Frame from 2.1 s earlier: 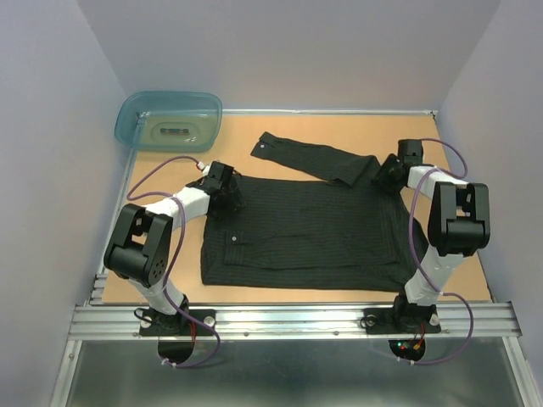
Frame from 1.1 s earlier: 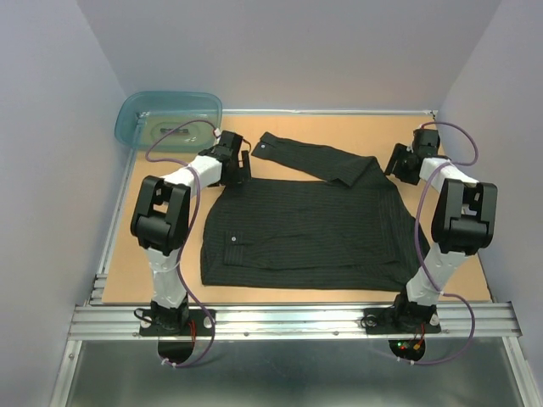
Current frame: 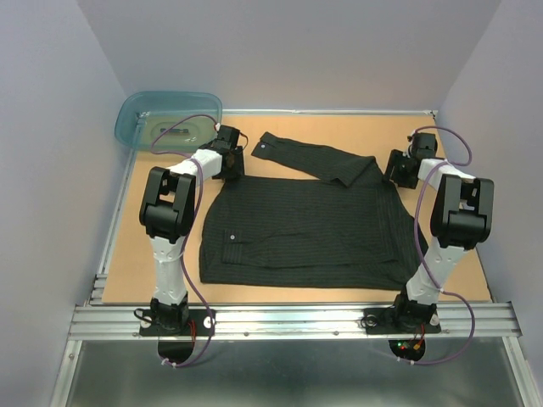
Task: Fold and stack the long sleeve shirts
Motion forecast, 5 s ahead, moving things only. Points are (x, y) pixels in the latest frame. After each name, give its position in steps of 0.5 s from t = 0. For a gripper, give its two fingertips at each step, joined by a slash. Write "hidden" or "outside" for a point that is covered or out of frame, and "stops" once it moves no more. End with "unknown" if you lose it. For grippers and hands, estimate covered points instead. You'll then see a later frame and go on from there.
robot's left gripper: (224, 178)/(239, 177) (226, 177)/(237, 177) (230, 177)/(233, 176) (230, 176)/(230, 176) (220, 178)/(220, 178) (209, 183)/(222, 181) (198, 184)/(219, 179) (202, 188)/(221, 184) (197, 187)/(217, 181) (201, 186)/(213, 183) (206, 187)/(208, 187)
robot's right gripper: (381, 180)/(395, 185) (371, 174)/(386, 177) (382, 175)/(383, 175) (377, 174)/(377, 174) (381, 167)/(381, 167) (376, 166)/(376, 166) (366, 177)/(376, 177) (363, 174)/(374, 174) (361, 167)/(373, 166) (358, 167)/(376, 166) (350, 164)/(370, 161)

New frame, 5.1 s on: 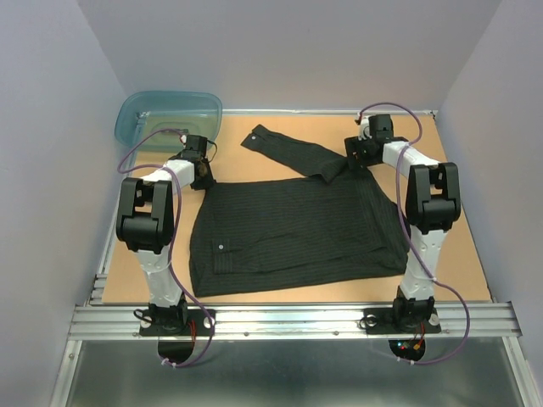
robot's left gripper: (206, 187)/(208, 187) (207, 187)/(208, 187) (207, 187)/(208, 187) (205, 180)/(205, 180) (203, 187)/(203, 187) (203, 187)/(204, 187) (204, 171)/(205, 171) (191, 184)/(215, 179) (208, 188)/(235, 181) (227, 225)/(252, 223) (226, 238)/(251, 237)
robot's right gripper: (348, 166)/(367, 162) (342, 165)/(355, 160) (346, 161)/(346, 161) (354, 158)/(354, 158) (359, 162)/(359, 162) (364, 172)/(364, 172) (366, 170)/(366, 170) (362, 168)/(373, 170) (349, 175)/(366, 180) (342, 219)/(359, 225) (345, 234)/(362, 242)

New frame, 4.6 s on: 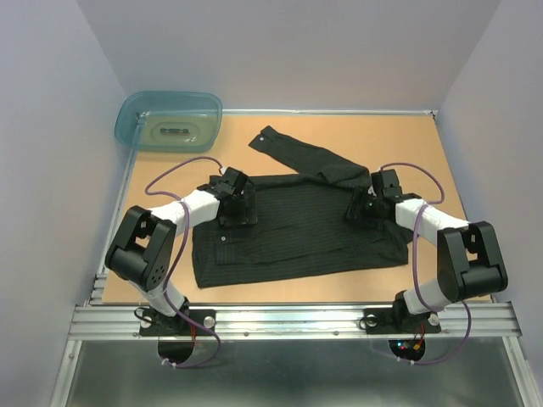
dark pinstriped long sleeve shirt: (304, 220) (305, 233) (305, 233) (305, 233) (309, 232) stops
robot's left gripper: (228, 226)/(253, 224) (225, 239)/(251, 238) (283, 198)/(308, 204) (305, 221)/(326, 232) (310, 224)/(330, 236) (310, 226)/(331, 239) (254, 175)/(281, 173) (208, 196)/(225, 188) (210, 189)/(224, 180) (215, 193)/(225, 185) (217, 191)/(219, 190)
robot's right gripper: (343, 220)/(359, 226) (347, 224)/(365, 231) (338, 157)/(348, 158) (326, 164)/(334, 163) (324, 147)/(332, 146) (329, 139)/(344, 139) (366, 110)/(392, 118) (373, 172)/(393, 181) (374, 175)/(394, 183) (374, 176)/(394, 184) (373, 184)/(388, 190)

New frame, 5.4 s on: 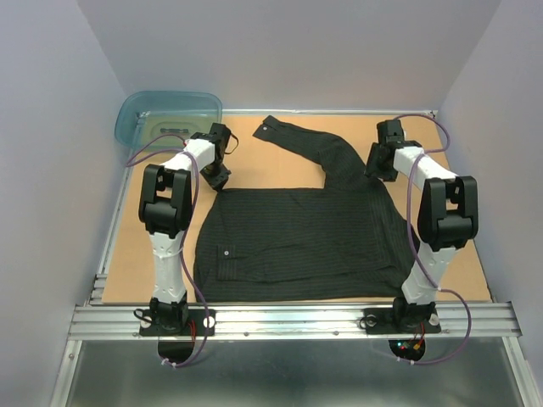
robot's left gripper: (217, 191)/(219, 190) (217, 191)/(219, 190) (217, 191)/(218, 190) (213, 189)/(214, 189) (211, 180)/(211, 180) (210, 184)/(210, 184) (216, 194)/(217, 194) (212, 212)/(222, 211) (208, 208)/(234, 198) (205, 228)/(225, 214) (212, 230)/(227, 218)
robot's right gripper: (372, 176)/(385, 180) (365, 170)/(380, 173) (370, 174)/(372, 174) (372, 172)/(372, 172) (379, 161)/(379, 161) (381, 178)/(381, 178) (386, 189)/(386, 189) (389, 201)/(391, 202) (384, 191)/(397, 198) (338, 202)/(351, 204) (292, 227)/(303, 223)

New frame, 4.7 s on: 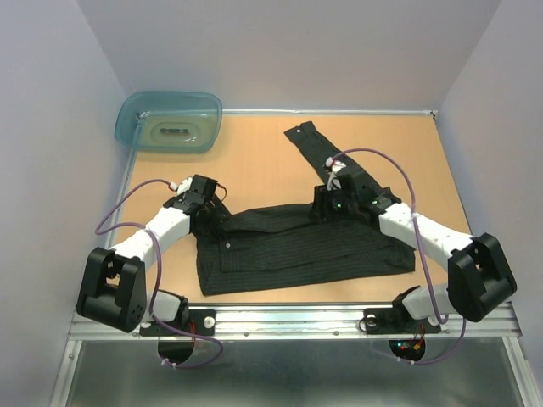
robot's left gripper: (209, 231)/(226, 218) (212, 234)/(227, 223) (216, 231)/(223, 226) (211, 220)/(212, 218) (203, 219)/(207, 217) (197, 213)/(214, 202) (208, 228)/(214, 223) (206, 215)/(206, 215) (203, 223)/(205, 221) (193, 224)/(214, 210) (228, 220)/(245, 210)
robot's right gripper: (308, 216)/(320, 214) (291, 226)/(302, 221) (291, 231)/(302, 226) (295, 239)/(305, 234) (295, 238)/(306, 234) (296, 239)/(307, 235) (296, 239)/(307, 235) (297, 239)/(307, 235) (298, 239)/(308, 235) (302, 236)/(313, 231) (330, 186)/(341, 188)

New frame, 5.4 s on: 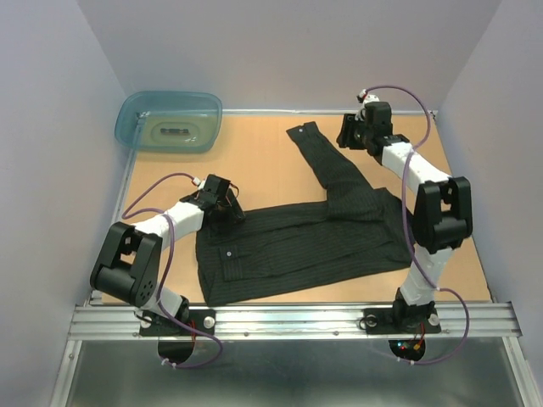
dark pinstriped long sleeve shirt: (312, 235) (311, 235) (307, 235) (305, 237) (299, 247) (302, 246) stops
robot's left gripper: (227, 228)/(243, 219) (223, 229)/(241, 221) (219, 231)/(237, 223) (218, 229)/(236, 221) (218, 222)/(237, 213) (235, 203)/(260, 197) (321, 205)/(347, 212) (324, 221)/(344, 230) (318, 223)/(337, 231) (325, 227)/(328, 228) (310, 224)/(310, 224)
robot's right gripper: (338, 140)/(350, 140) (333, 151)/(344, 148) (335, 151)/(335, 151) (337, 137)/(337, 137) (295, 225)/(297, 224) (323, 215)/(340, 210) (383, 200)/(404, 214) (393, 200)/(413, 217) (390, 203)/(410, 220) (389, 203)/(409, 220) (383, 204)/(402, 217)

